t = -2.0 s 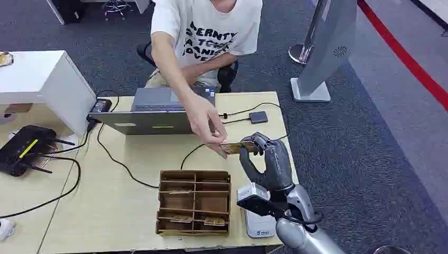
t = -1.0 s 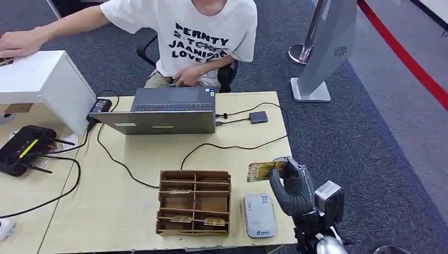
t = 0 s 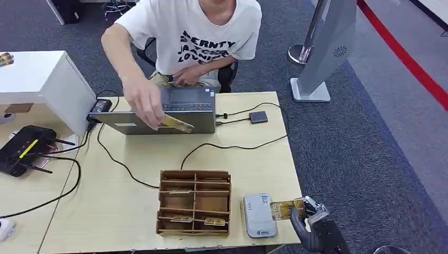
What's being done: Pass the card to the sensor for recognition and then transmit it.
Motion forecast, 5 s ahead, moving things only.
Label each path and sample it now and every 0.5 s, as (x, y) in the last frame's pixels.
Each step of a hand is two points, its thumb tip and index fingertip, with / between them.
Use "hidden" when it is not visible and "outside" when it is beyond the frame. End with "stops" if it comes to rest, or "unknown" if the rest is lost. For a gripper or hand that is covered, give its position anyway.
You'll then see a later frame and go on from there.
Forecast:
yellow printed card: (288, 209) (276, 212) (266, 212) (264, 214) (264, 213) (263, 208) (261, 204) stops
yellow printed card: (176, 123) (202, 170) (211, 181) stops
black smartphone: hidden hidden hidden hidden (172, 83) (161, 77) (150, 70) (145, 66) (142, 64) (146, 66) (153, 67)
robot hand: (294, 210)/(297, 200) (283, 212)/(285, 202) (272, 212)/(275, 201) (270, 214)/(275, 203) (270, 213)/(273, 201) (268, 208)/(272, 196) (267, 204)/(270, 192) stops
human hand on the left: (163, 116)/(158, 126) (187, 168)/(205, 176) (199, 181)/(213, 192) (195, 160)/(205, 177) (157, 63)/(159, 77) (151, 53)/(147, 63) (151, 61)/(143, 68) (146, 58)/(141, 65) (143, 56)/(139, 62) (144, 56)/(139, 66) (152, 59)/(144, 68)
human hand on the right: (174, 75)/(176, 84) (175, 75)/(177, 85) (176, 74)/(178, 84) (178, 74)/(180, 85) (177, 78)/(179, 86) (166, 75)/(164, 82) (154, 70)/(150, 76) (150, 63)/(145, 72) (149, 60)/(144, 70) (157, 67)/(162, 78) (163, 69)/(162, 79)

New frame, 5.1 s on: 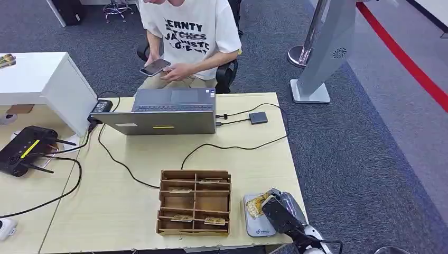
yellow printed card: (261, 204) (262, 202) (279, 178) (277, 171) (264, 137) (244, 118) (241, 103) (239, 102) (237, 103) stops
black smartphone: (155, 67) (150, 65) (151, 65) (148, 70) (152, 76) (152, 75) (151, 71) (156, 67) (153, 64) (145, 61) (148, 63)
robot hand: (267, 204)/(270, 192) (268, 203)/(272, 191) (283, 180)/(287, 171) (282, 173)/(285, 164) (269, 139)/(270, 130) (255, 132)/(259, 105) (248, 145)/(261, 106) (238, 171)/(251, 138) (241, 186)/(237, 179) (236, 201)/(241, 176) (237, 205)/(241, 183)
human hand on the left: (153, 60)/(146, 69) (153, 58)/(145, 65) (150, 56)/(144, 66) (146, 63)/(141, 71) (150, 67)/(146, 77) (150, 66)/(144, 75) (151, 63)/(144, 71) (153, 59)/(148, 69) (151, 55)/(145, 65) (143, 54)/(139, 62) (146, 57)/(142, 64)
human hand on the right: (164, 69)/(161, 79) (160, 61)/(154, 72) (157, 67)/(153, 74) (186, 67)/(186, 73) (235, 118)/(242, 128) (241, 115)/(242, 122) (246, 99)/(246, 104) (244, 98)/(247, 102) (228, 93)/(234, 102) (218, 92)/(230, 100) (195, 77)/(201, 84)

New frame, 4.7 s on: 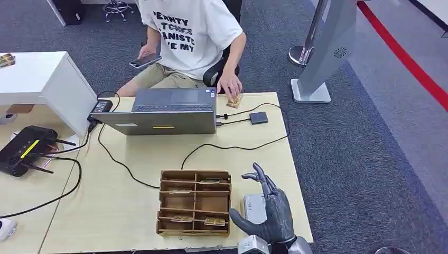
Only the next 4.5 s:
robot hand: (232, 211)/(243, 176) (240, 201)/(239, 187) (236, 194)/(235, 181) (232, 187)/(231, 175) (227, 180)/(226, 168) (221, 185)/(219, 168) (221, 185)/(219, 169) (222, 185)/(220, 172) stops
human hand on the right: (218, 92)/(231, 100) (179, 67)/(181, 74) (174, 73)/(176, 79) (168, 78)/(172, 83) (163, 83)/(168, 88) (160, 85)/(165, 88) (163, 84)/(169, 88) (166, 84)/(171, 88) (164, 84)/(170, 88) (161, 84)/(167, 88)

